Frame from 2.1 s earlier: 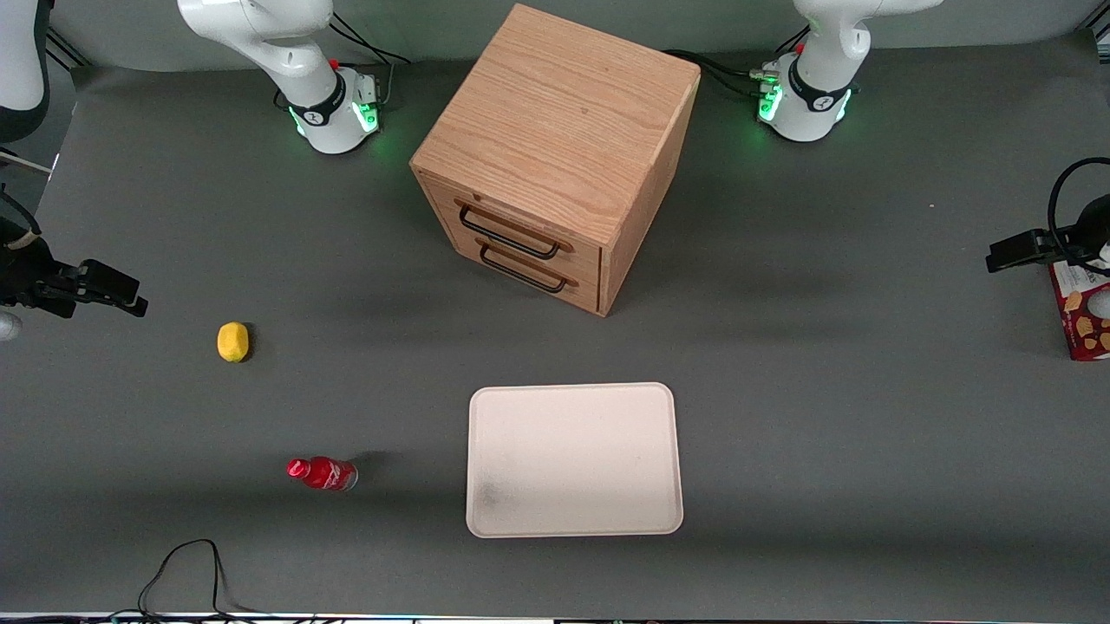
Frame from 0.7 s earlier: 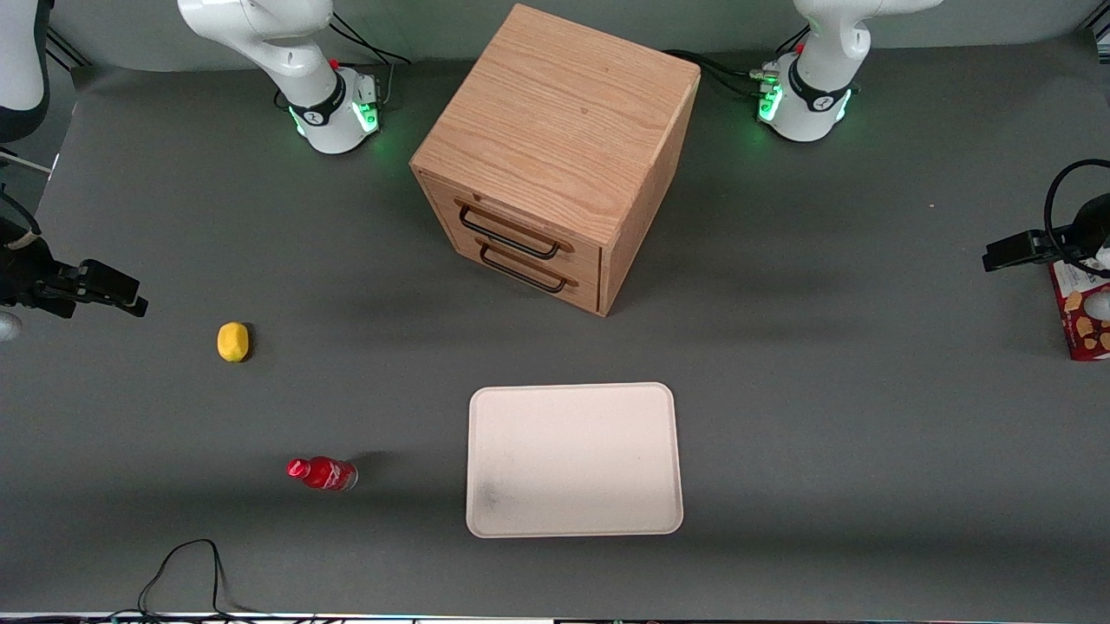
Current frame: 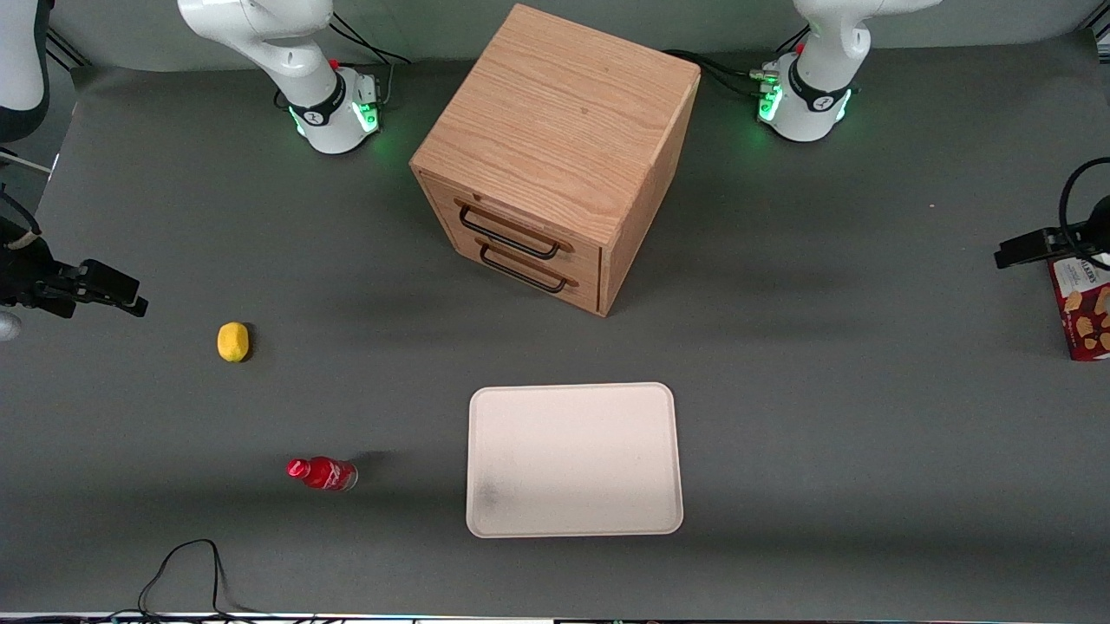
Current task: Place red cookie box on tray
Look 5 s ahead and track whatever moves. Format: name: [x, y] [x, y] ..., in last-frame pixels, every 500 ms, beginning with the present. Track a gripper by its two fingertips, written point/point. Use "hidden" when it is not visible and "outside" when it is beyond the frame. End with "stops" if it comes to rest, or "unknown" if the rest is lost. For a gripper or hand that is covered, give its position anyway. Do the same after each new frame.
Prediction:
gripper: [1000, 261]/[1073, 252] outside outside outside outside outside [1084, 297]/outside [1092, 299]/outside [1098, 301]/[1100, 302] [1108, 304]/outside outside

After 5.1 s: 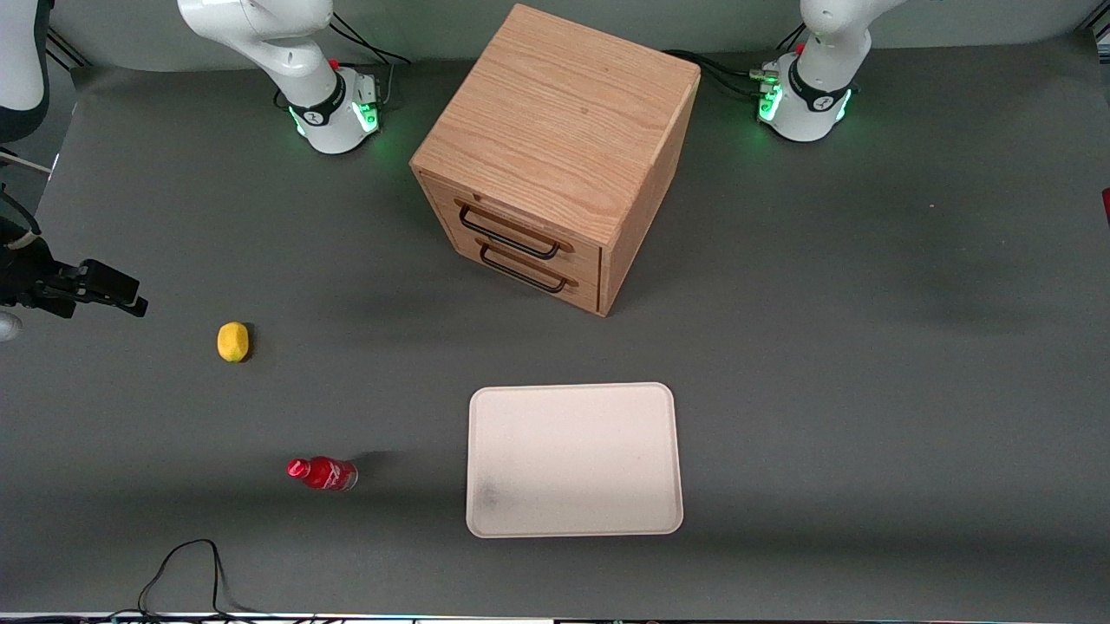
red cookie box: hidden hidden [1017, 277] [828, 352] [708, 421] [667, 443] [656, 449] stops
gripper: outside outside [1025, 279]/[1028, 279] [826, 360]/[828, 360] [717, 431]/[720, 431] [666, 447]/[668, 447] [660, 453]/[662, 453] [646, 456]/[674, 455] [642, 451]/[691, 449] [714, 411]/[772, 409] [862, 337]/[928, 339]

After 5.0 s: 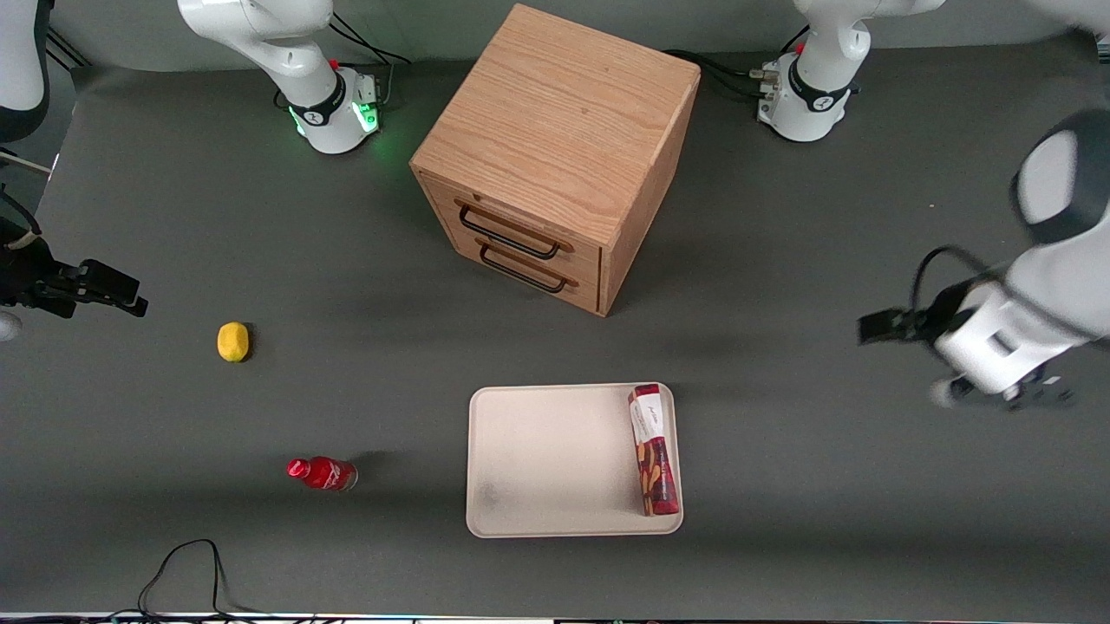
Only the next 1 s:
gripper: [858, 340]/[925, 342] [984, 233]/[1054, 226] [975, 222]/[1054, 214]

